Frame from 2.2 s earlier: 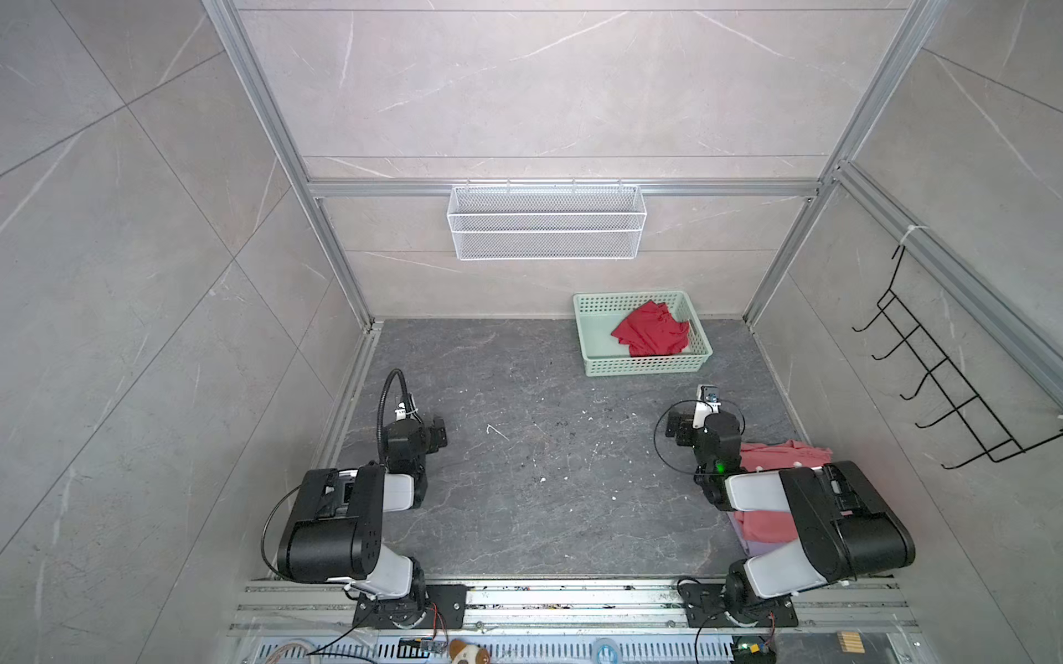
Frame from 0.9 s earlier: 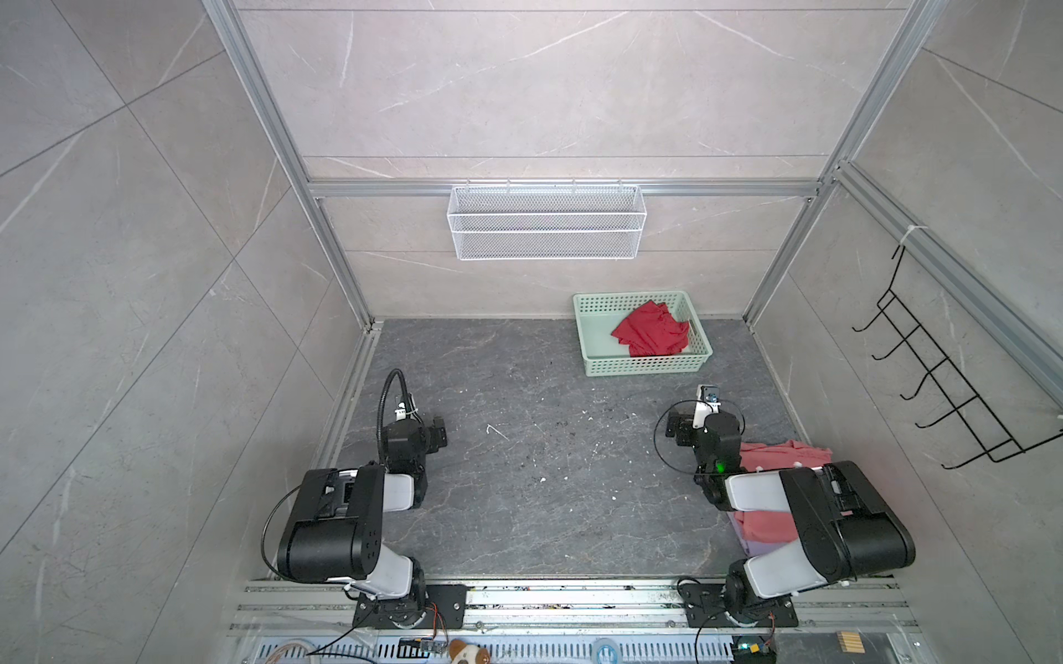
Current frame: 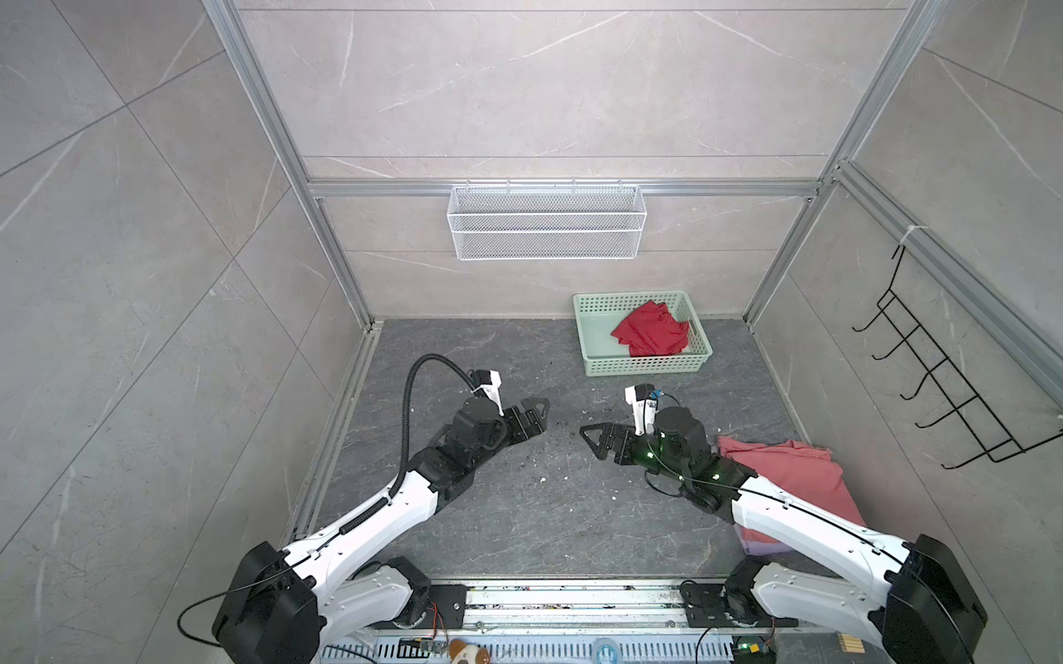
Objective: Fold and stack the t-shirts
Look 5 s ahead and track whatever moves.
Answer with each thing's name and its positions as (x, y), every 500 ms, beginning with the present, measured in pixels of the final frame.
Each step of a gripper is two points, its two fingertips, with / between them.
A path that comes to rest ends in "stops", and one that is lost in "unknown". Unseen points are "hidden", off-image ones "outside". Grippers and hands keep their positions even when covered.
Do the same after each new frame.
red t-shirt with printed emblem: (651, 330) (651, 330) (651, 330) (651, 331) (649, 334) (645, 305) (602, 321) (569, 401) (565, 435) stops
robot's left gripper: (513, 413)/(545, 401) (518, 403)/(552, 391) (536, 372)/(575, 374) (544, 378)/(582, 380) (545, 379)/(583, 381) (532, 388)/(570, 388) (509, 391)/(548, 392) (462, 402)/(504, 399) (468, 435)/(510, 430) (474, 454)/(500, 447) (491, 451)/(505, 446)
robot's right gripper: (581, 430)/(609, 432) (589, 378)/(627, 383) (629, 319)/(666, 326) (632, 319)/(664, 325) (645, 335)/(647, 335) (650, 299)/(652, 299) (633, 277)/(635, 277) (564, 389)/(572, 391) (593, 395)/(622, 399) (597, 447)/(625, 450) (599, 467)/(626, 472)

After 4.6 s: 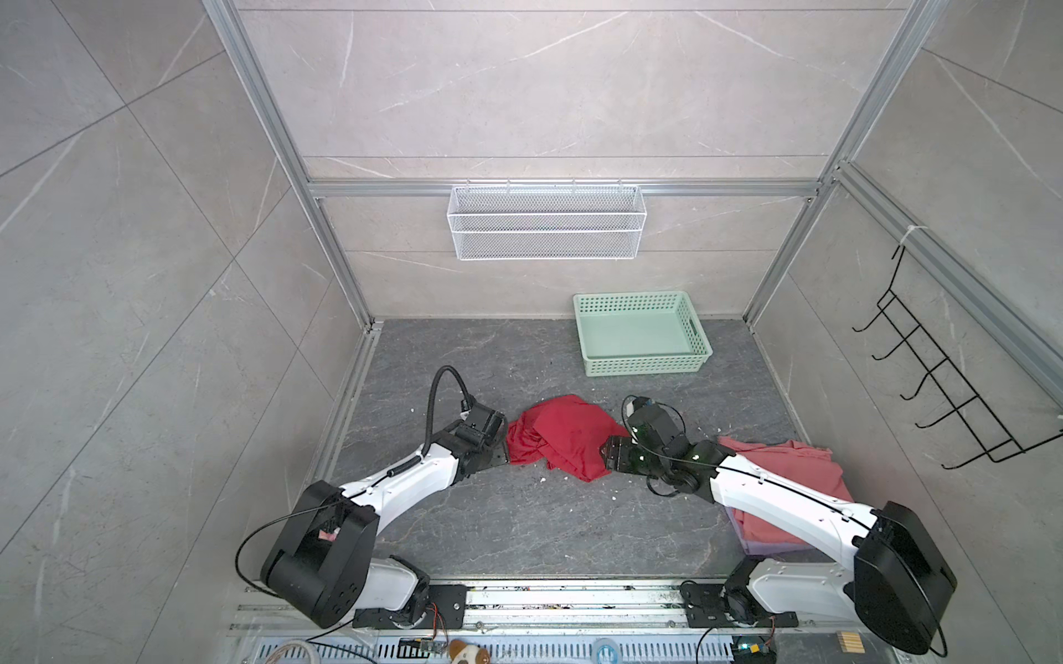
red t-shirt with printed emblem: (565, 435) (565, 435) (556, 433) (541, 426) (536, 425) (545, 430) (543, 398) (523, 418) (514, 451) (524, 429) (511, 427)
robot's left gripper: (476, 455)/(501, 448) (498, 447)/(505, 444) (503, 422)/(503, 422) (479, 384)/(479, 384) (448, 376)/(448, 376) (488, 378)/(488, 378) (477, 347)/(477, 347) (393, 349)/(393, 349) (464, 369)/(464, 369) (466, 362)/(466, 362) (402, 359)/(402, 359)
robot's right gripper: (600, 451)/(628, 454) (596, 467)/(623, 472) (580, 466)/(596, 468) (600, 416)/(602, 415) (633, 406)/(635, 405) (610, 415)/(611, 415) (606, 395)/(608, 394) (618, 420)/(619, 418) (580, 428)/(582, 428) (581, 411)/(583, 410) (604, 423)/(606, 422)

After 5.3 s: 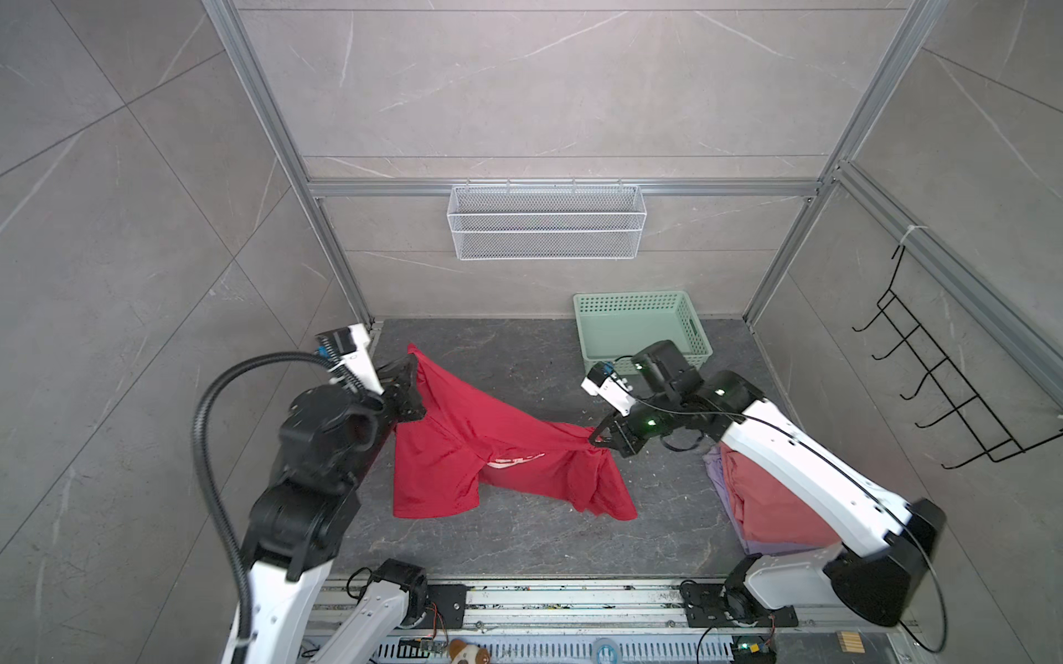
red t-shirt with printed emblem: (493, 450) (505, 458) (510, 458) stops
robot's left gripper: (415, 356)/(415, 356) (452, 380)/(466, 375) (423, 409)/(448, 398) (435, 457)/(451, 445) (430, 464)/(444, 452) (436, 458)/(437, 457) (432, 444)/(432, 444) (423, 434)/(423, 434) stops
robot's right gripper: (591, 442)/(593, 440) (567, 424)/(581, 416) (570, 457)/(589, 450) (551, 482)/(571, 476) (545, 474)/(566, 468) (546, 473)/(567, 466) (547, 480)/(566, 472) (558, 477)/(572, 471) (564, 471)/(569, 470) (569, 477)/(572, 477) (573, 470)/(578, 469)

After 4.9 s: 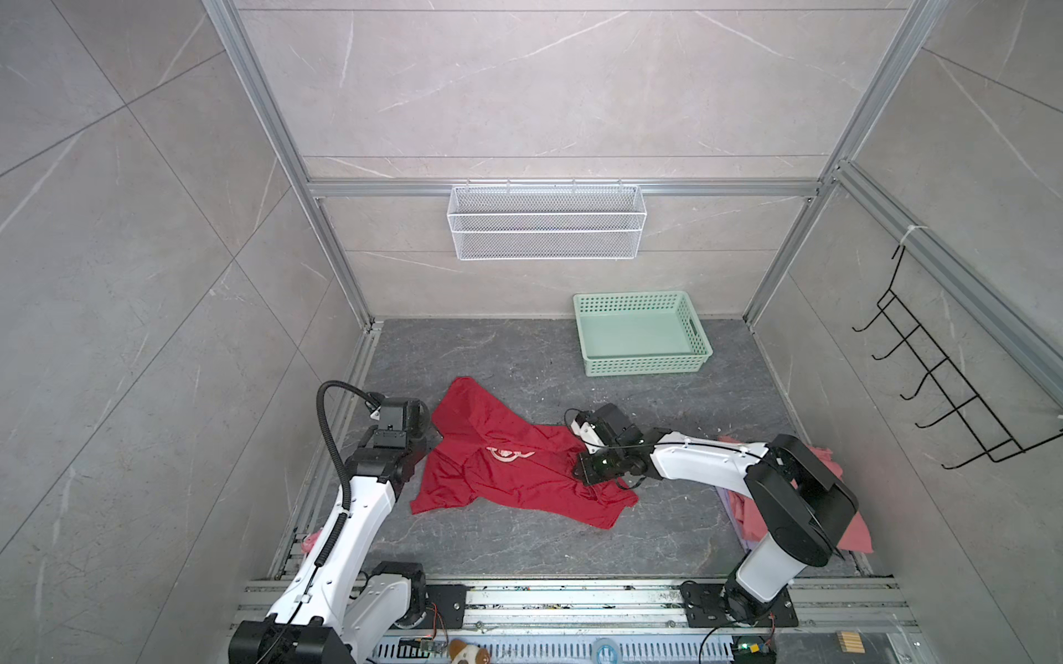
red t-shirt with printed emblem: (513, 460) (513, 460) (511, 447) (508, 437) (507, 464) (507, 475) (507, 475) (505, 473) (505, 473) (503, 465) (495, 463)
robot's left gripper: (421, 434)/(421, 434) (421, 432)/(421, 432) (397, 377)/(397, 377) (322, 354)/(322, 354) (406, 402)/(406, 402) (427, 404)/(427, 404) (429, 399)/(429, 399) (427, 394)/(427, 394) (425, 394)/(425, 394) (416, 390)/(416, 390) (404, 388)/(404, 388)
robot's right gripper: (572, 474)/(577, 473) (575, 470)/(576, 470) (605, 396)/(607, 395) (626, 378)/(628, 378) (591, 447)/(592, 446) (582, 425)/(597, 421) (574, 445)/(592, 444) (579, 464)/(597, 467) (589, 461)/(590, 461) (586, 434)/(588, 434) (594, 456)/(595, 456)

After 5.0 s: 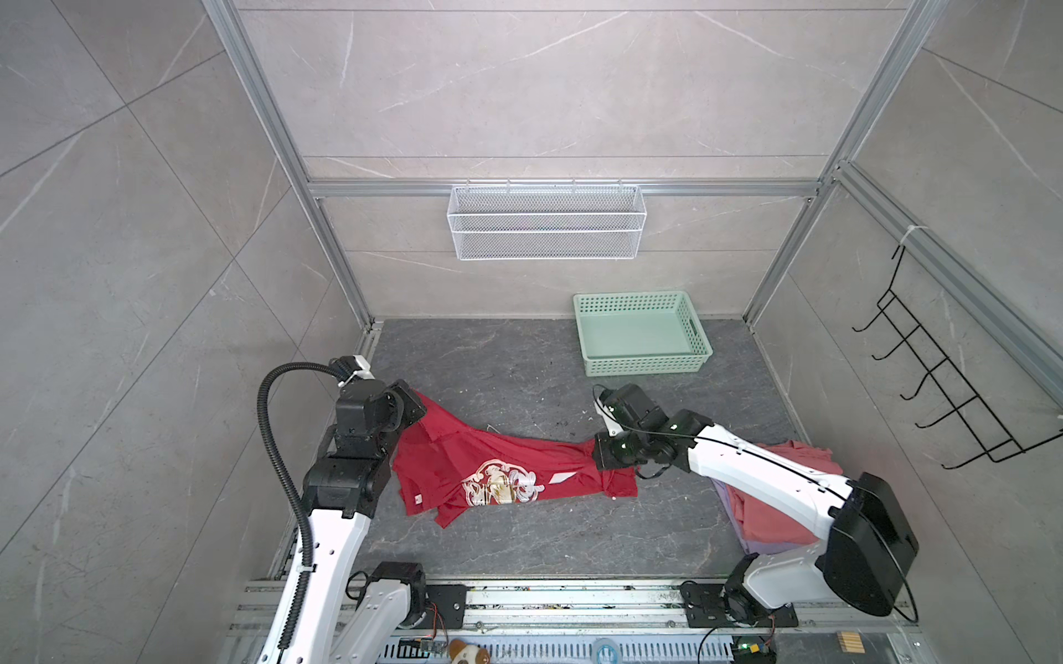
red t-shirt with printed emblem: (495, 463) (500, 471) (500, 471) (503, 470) (503, 429) (483, 403) (466, 433) (470, 443) (469, 432) stops
robot's left gripper: (404, 388)/(404, 388) (410, 402)/(410, 402) (409, 402)/(409, 402) (408, 402)/(408, 402) (379, 358)/(379, 358) (250, 320)/(250, 320) (222, 253)/(222, 253) (374, 280)/(374, 280) (403, 325)/(403, 325) (396, 311)/(396, 311) (417, 316)/(417, 316)
robot's right gripper: (594, 456)/(595, 456) (588, 483)/(601, 483) (590, 474)/(602, 475) (600, 472)/(601, 472) (616, 364)/(618, 364) (657, 315)/(658, 314) (633, 319)/(635, 318) (548, 340)/(549, 340) (533, 335)/(535, 335) (544, 340)/(545, 340) (542, 343)/(543, 344)

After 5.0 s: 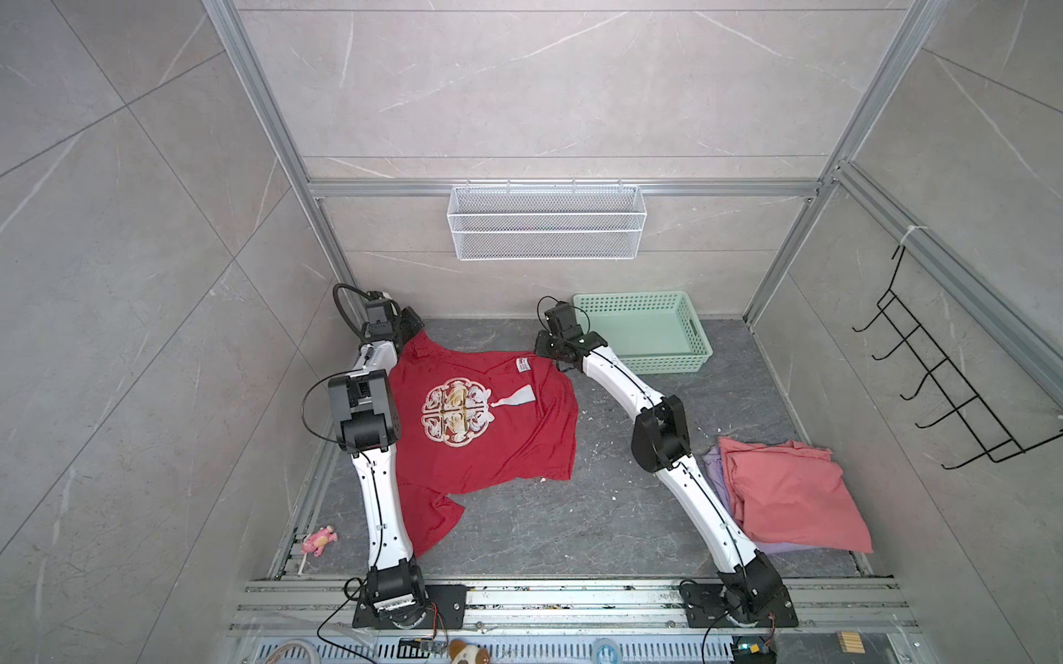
robot's left gripper: (417, 316)/(417, 316) (406, 313)/(406, 313) (398, 321)/(398, 321) (372, 332)/(372, 332) (383, 405)/(383, 405) (382, 434)/(382, 434) (368, 435)/(377, 416) (407, 392)/(419, 379) (411, 390)/(421, 379) (388, 388)/(393, 376) (387, 373)/(392, 362)
robot's right gripper: (542, 343)/(543, 344) (543, 343)/(545, 343) (543, 345)/(544, 345) (545, 343)/(547, 343) (559, 377)/(560, 378) (561, 390)/(562, 390) (558, 380)/(573, 381) (528, 353)/(541, 355) (530, 376)/(543, 378) (541, 372)/(552, 375) (535, 360)/(546, 364)

